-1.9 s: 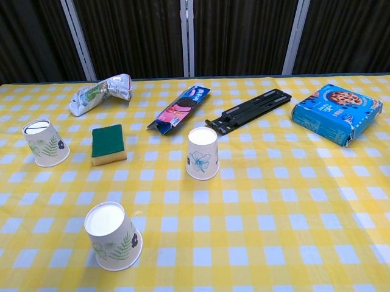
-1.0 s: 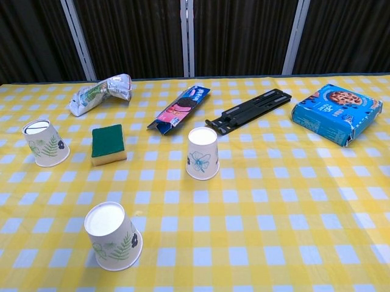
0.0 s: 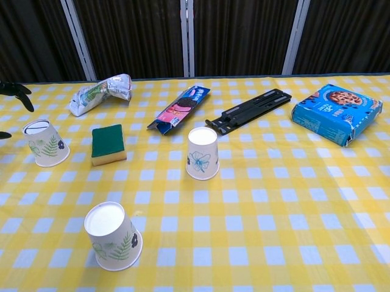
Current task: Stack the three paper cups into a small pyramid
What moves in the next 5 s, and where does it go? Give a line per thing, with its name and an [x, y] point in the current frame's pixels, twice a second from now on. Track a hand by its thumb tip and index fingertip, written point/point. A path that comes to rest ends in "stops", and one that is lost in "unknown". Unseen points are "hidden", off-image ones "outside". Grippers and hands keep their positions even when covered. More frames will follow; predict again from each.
paper cup with black markings on its base: [46, 144] [46, 144] [47, 141] [52, 136] [49, 159] [58, 205] [71, 224] [84, 233] [101, 233] [107, 232] [107, 232]
paper cup with green leaf print: [113, 236] [113, 236] [113, 236] [113, 236] [113, 236] [114, 236] [122, 239] [134, 240] [150, 240] [155, 239] [155, 239]
left robot hand: [10, 136]/[32, 111] [22, 141]/[41, 118] [31, 139]/[48, 118] [32, 133]/[56, 111] [23, 156]/[58, 131] [31, 203]/[70, 177] [47, 221]/[86, 195] [60, 230]/[98, 205] [66, 242]/[120, 186] [31, 225]/[87, 147] outside

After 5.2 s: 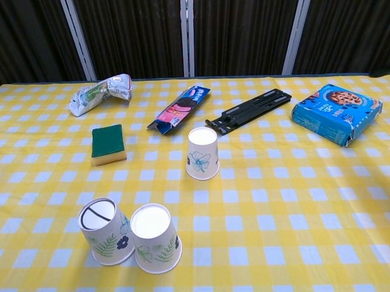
paper cup with blue flower print: [202, 154] [202, 154] [202, 154] [202, 154] [203, 155] [200, 154] [185, 133] [175, 137] [157, 162] [132, 178] [126, 187]
right robot hand: [389, 119]/[371, 75] [281, 137]/[258, 96] [227, 152]/[207, 117] [214, 150]/[197, 116] [207, 152]/[193, 128] [201, 151]/[188, 130] [190, 128]/[171, 106] [185, 130]/[159, 108] [169, 155]/[138, 129] [142, 172]/[113, 144] [135, 182]/[106, 155]

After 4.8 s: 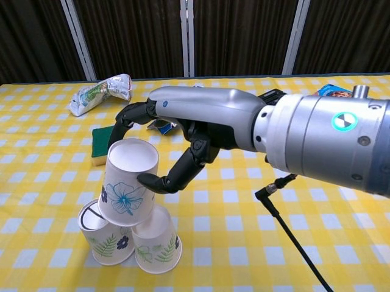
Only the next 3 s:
paper cup with blue flower print: [129, 182] [122, 193] [119, 200] [123, 203] [128, 205] stops
right robot hand: [138, 178]/[110, 150] [131, 190]/[102, 161] [126, 198]/[97, 168] [128, 207]/[103, 169] [135, 207]/[105, 156] [196, 155]/[166, 108] [331, 129]/[303, 69]

